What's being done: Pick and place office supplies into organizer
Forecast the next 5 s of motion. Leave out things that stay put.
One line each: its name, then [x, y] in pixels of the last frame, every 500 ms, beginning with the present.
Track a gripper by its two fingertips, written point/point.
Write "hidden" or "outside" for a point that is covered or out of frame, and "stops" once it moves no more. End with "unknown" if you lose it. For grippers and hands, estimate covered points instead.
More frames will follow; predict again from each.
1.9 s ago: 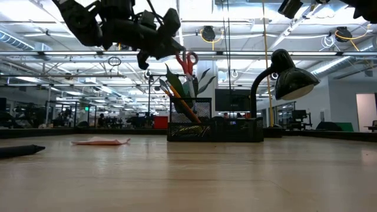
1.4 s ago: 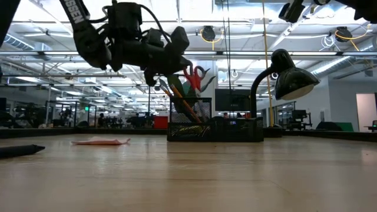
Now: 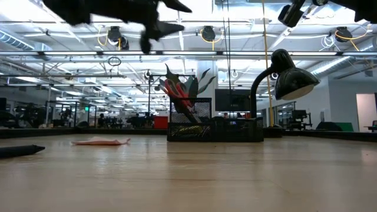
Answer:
black pen: [8, 152] [8, 152] [8, 152] [8, 152] [9, 152] [10, 152] [18, 154] [28, 155] [61, 153] [106, 131] [152, 122]
robot's left gripper: [186, 26]/[191, 10] [147, 15]/outside [40, 13]/outside outside outside outside outside outside [42, 154]/[46, 152] [94, 129]/[95, 128] [134, 120]/[135, 120]
robot's right gripper: outside outside [253, 2]/[250, 18] [253, 13]/[250, 26] [253, 16]/[250, 29] [253, 16]/[251, 29] [253, 17]/[251, 30] [253, 14]/[250, 27] [254, 20]/[251, 32] [277, 40]/[266, 47] [255, 84]/[244, 90]

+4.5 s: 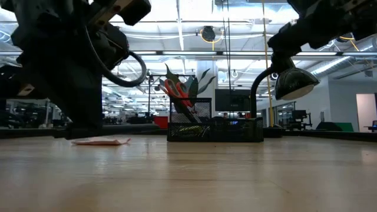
black pen: [106, 131] [152, 122] [153, 121] [158, 117] [163, 113] [169, 110] [170, 111] [170, 114] [177, 137] [181, 151] [181, 151]
robot's left gripper: [94, 129]/[95, 128] [134, 120]/[135, 120] [137, 117]/[138, 116] [144, 111]/[145, 110] [150, 111]/[150, 110] [155, 107]/[156, 106] [157, 106]/[158, 105] [160, 108]/[166, 102] [174, 77]/[195, 47] [156, 85]/[176, 58] [148, 90]/[170, 64]
robot's right gripper: [277, 40]/[266, 47] [255, 84]/[244, 90] [221, 93]/[207, 95] [195, 97]/[182, 96] [195, 109]/[182, 107] [192, 117]/[180, 114] [189, 117]/[187, 116] [193, 125]/[191, 124] [203, 129]/[203, 128] [221, 119]/[209, 119] [219, 134]/[201, 130]

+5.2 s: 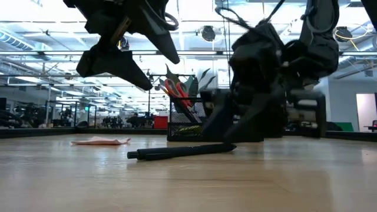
black pen: [181, 151] [184, 153] hidden hidden hidden hidden hidden hidden hidden hidden [187, 1]
robot's left gripper: [153, 89]/[176, 62] [152, 89]/[176, 60] [152, 84]/[176, 54] [164, 6]/outside outside outside outside outside outside outside outside
robot's right gripper: [216, 147]/[199, 142] [216, 176]/[205, 172] [195, 152]/[193, 152] [180, 61]/[179, 63] outside outside outside outside outside outside outside/[220, 5]

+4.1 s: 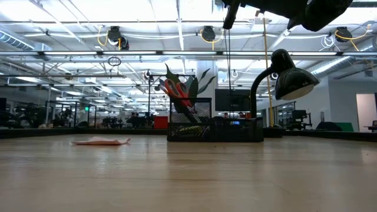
black pen: hidden hidden [187, 1] [183, 35] [196, 74] [198, 90] [197, 101] [196, 107] stops
robot's left gripper: outside outside outside [177, 23]/[179, 22] [197, 66]/[199, 64] [192, 88]/[194, 87] [195, 89]/[206, 81] [152, 70]/[173, 53] [87, 105]/[128, 98] [86, 124]/[130, 120] [88, 139]/[134, 137]
robot's right gripper: outside outside [231, 9]/[229, 15] [262, 4]/[260, 10] outside/[262, 6] [264, 2]/[261, 9] [264, 2]/[261, 8] [271, 2]/[268, 8] [278, 11]/[275, 17] outside/[289, 6] [293, 1]/[288, 8]

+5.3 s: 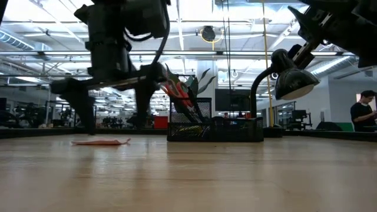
pink sticky note: [101, 141] [101, 141] [101, 141] [101, 141] [101, 141] [102, 142] [99, 140] [104, 137] [112, 135] [145, 121] [199, 87]
robot's left gripper: [96, 137]/[142, 130] [124, 124]/[167, 108] [109, 125]/[153, 112] [89, 124]/[133, 119] [92, 132]/[134, 130] [88, 143]/[133, 138] [78, 154]/[122, 155] [83, 153]/[120, 153] [95, 147]/[120, 147] [131, 134]/[154, 128] [198, 104]/[215, 89]
robot's right gripper: [291, 3]/[286, 10] [289, 6]/[285, 13] [285, 11]/[281, 18] [283, 14]/[279, 20] [282, 16]/[279, 23] [282, 16]/[279, 23] [282, 21]/[278, 27] [279, 24]/[276, 30] [274, 28]/[272, 34] [274, 30]/[272, 36] [276, 18]/[273, 25]

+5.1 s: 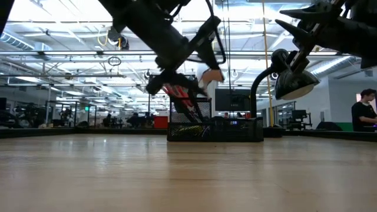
red-handled scissors: [182, 98] [182, 98] [182, 98] [182, 98] [182, 98] [182, 97] [187, 97] [236, 100] [247, 100] stops
black pen: [196, 107] [196, 107] [196, 107] [197, 107] [200, 108] [202, 109] [208, 109] [247, 108] [256, 108] stops
pink sticky note: [210, 78] [220, 71] [224, 58] [231, 85] [232, 90] [239, 93] [246, 125] [289, 137] [299, 138] stops
black mesh desk organizer: [212, 124] [212, 124] [212, 124] [212, 124] [212, 124] [214, 124] [222, 124] [266, 125] [277, 125] stops
robot's left gripper: [208, 96]/[222, 80] [219, 82]/[228, 66] [223, 68]/[234, 55] [229, 94]/[245, 83] [229, 99]/[243, 89] [232, 103]/[246, 92] [233, 103]/[257, 83] [258, 54]/[273, 24] outside outside [172, 19]/outside
robot's right gripper: [276, 18]/[273, 24] [281, 7]/[278, 13] outside/[282, 5] outside outside outside outside outside outside outside [290, 2]/[286, 8]

